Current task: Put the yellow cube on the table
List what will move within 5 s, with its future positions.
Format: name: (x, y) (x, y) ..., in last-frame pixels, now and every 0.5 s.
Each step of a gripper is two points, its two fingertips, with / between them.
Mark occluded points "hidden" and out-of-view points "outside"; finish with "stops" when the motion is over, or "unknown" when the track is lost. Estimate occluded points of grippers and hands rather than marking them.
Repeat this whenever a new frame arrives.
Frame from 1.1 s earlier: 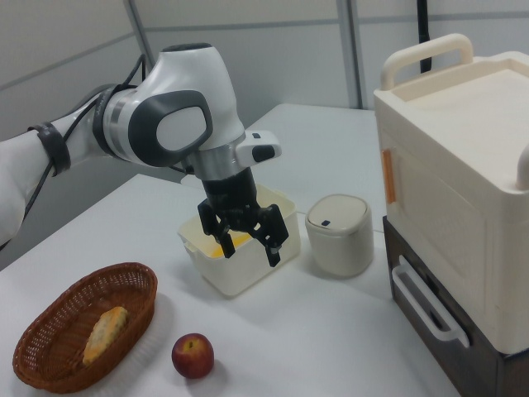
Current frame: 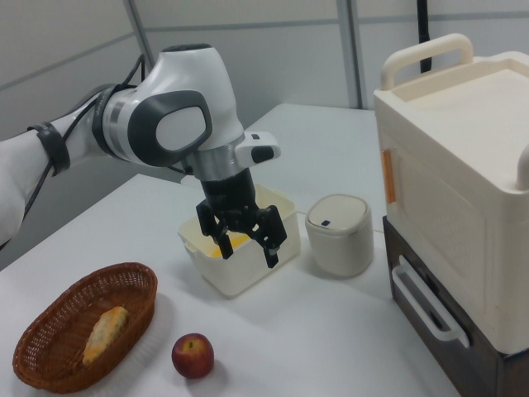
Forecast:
gripper: (273, 264)/(231, 257) (283, 284)/(241, 271) (313, 350)/(267, 325) outside outside outside outside outside outside/(300, 380) (319, 340)/(298, 325) (324, 333)/(303, 318)

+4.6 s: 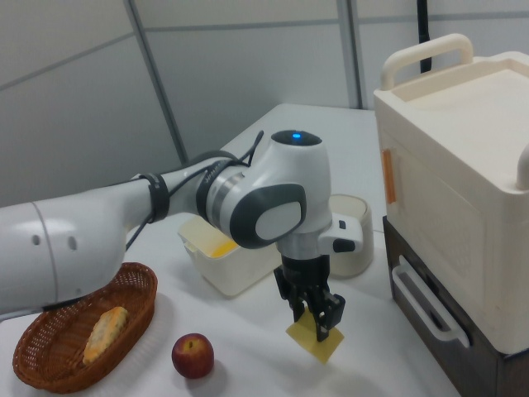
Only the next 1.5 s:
gripper: (323, 338)/(302, 323) (325, 330)/(299, 311) (317, 275)/(285, 254) (289, 252)/(255, 235)

